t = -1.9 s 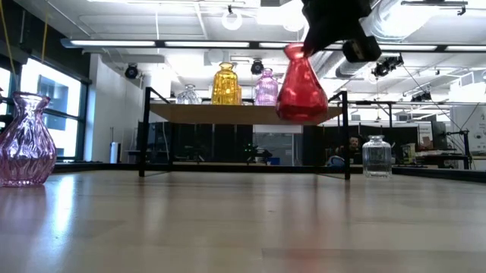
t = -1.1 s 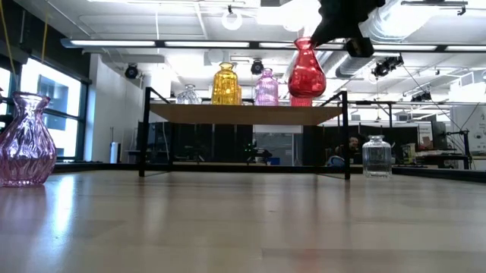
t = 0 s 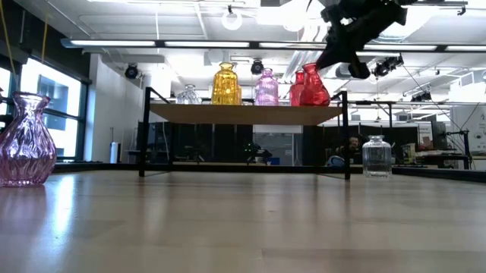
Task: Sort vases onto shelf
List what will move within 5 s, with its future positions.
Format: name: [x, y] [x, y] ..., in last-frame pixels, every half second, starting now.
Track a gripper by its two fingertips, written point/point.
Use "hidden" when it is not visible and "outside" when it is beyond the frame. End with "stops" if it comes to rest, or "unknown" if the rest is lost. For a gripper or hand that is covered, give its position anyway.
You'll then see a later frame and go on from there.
robot's left gripper: outside outside outside outside outside outside outside outside [102, 6]/outside [52, 23]/[43, 7] [17, 32]/outside
robot's right gripper: [315, 67]/[315, 67] [313, 71]/[313, 71] [314, 72]/[314, 72] [312, 70]/[312, 70] [312, 73]/[312, 73] [309, 73]/[311, 77] [311, 62]/[313, 66] [322, 39]/[324, 44] [328, 23]/[330, 30] stops

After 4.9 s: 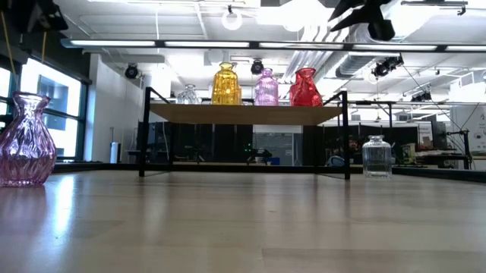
round purple glass vase: [26, 141] [26, 141] [27, 141] [28, 141] [31, 141] [34, 141] [33, 141] [35, 141] [49, 126] [98, 84] [170, 39]
robot's left gripper: [21, 32]/[1, 11] [20, 58]/outside [31, 72]/[11, 64] [24, 95]/[5, 90] [26, 95]/[8, 89] [37, 90]/[18, 84] [47, 105]/[31, 102] [41, 115]/[37, 114] [35, 110]/[33, 110] [96, 54]/[95, 54] [165, 10]/[165, 9]
robot's right gripper: [327, 23]/[330, 29] [328, 25]/[331, 31] [328, 26]/[331, 31] [328, 26]/[331, 32] [329, 28]/[332, 33] [329, 28]/[332, 34] [329, 29]/[332, 34] [331, 31]/[334, 36] [331, 31]/[334, 36] [332, 23]/[335, 31] [311, 4]/[313, 20]

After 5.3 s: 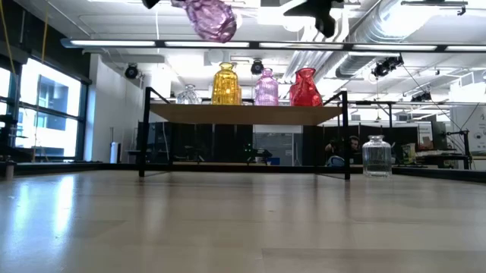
round purple glass vase: [207, 17] [220, 22] [233, 27] [248, 27] [259, 24] [260, 22] [261, 25] [265, 27] [267, 31] [266, 39] [265, 45]
robot's left gripper: outside [208, 8]/[208, 7] [214, 6]/[213, 4] [232, 8]/[232, 7] [235, 11]/[235, 10] [236, 9]/[236, 8] [237, 11]/[237, 9] [245, 12]/[245, 11] [245, 13]/[245, 11] [245, 15]/[245, 11] [250, 10]/[250, 9]
robot's right gripper: outside/[282, 12] outside/[256, 8] [243, 1]/[243, 20] outside/[238, 19] [240, 1]/[239, 21] outside/[243, 20] [246, 4]/[244, 24] [246, 5]/[245, 25] [248, 12]/[247, 28] [248, 15]/[247, 27] [249, 30]/[249, 39]

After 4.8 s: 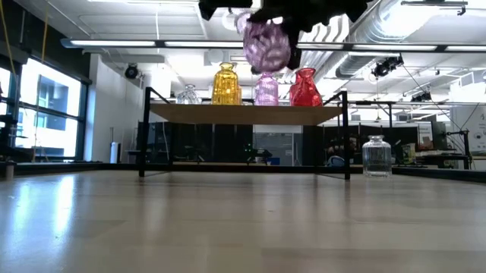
round purple glass vase: [265, 44] [265, 46] [285, 29] [278, 39] [274, 54] [273, 75] [269, 86] [267, 89] stops
robot's left gripper: [251, 6]/[251, 3] [241, 1]/[241, 1] outside outside outside outside outside outside stops
robot's right gripper: [249, 26]/[249, 36] [251, 28]/[251, 36] [278, 7]/[280, 13] [279, 14]/[283, 18] [268, 33]/[273, 35] [270, 55]/[275, 56] [265, 69]/[270, 69] [264, 73]/[269, 74] [262, 76]/[269, 77] [260, 76]/[269, 77] [258, 74]/[267, 74]

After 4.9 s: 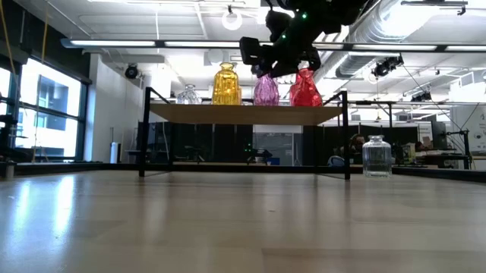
robot's left gripper: outside outside outside outside outside [132, 24]/[132, 24] [121, 80]/[121, 79] [121, 107]/[121, 107] stops

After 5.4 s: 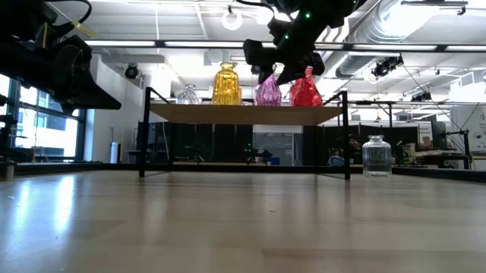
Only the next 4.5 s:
robot's right gripper: [260, 82]/[275, 84] [261, 72]/[275, 75] [259, 49]/[273, 55] [263, 15]/[277, 25] outside outside outside outside outside outside

